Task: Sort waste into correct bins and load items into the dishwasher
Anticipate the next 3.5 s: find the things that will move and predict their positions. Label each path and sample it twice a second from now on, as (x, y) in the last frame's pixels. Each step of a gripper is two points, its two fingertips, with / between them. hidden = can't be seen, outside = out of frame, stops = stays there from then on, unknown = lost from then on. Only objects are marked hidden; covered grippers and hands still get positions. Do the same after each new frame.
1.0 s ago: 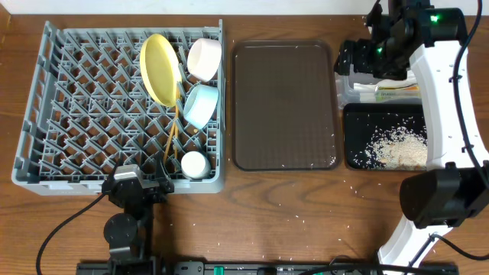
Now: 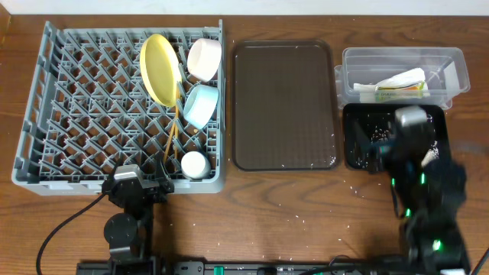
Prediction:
robot's right gripper: (356, 124)/(402, 116) (349, 156)/(391, 150) stops

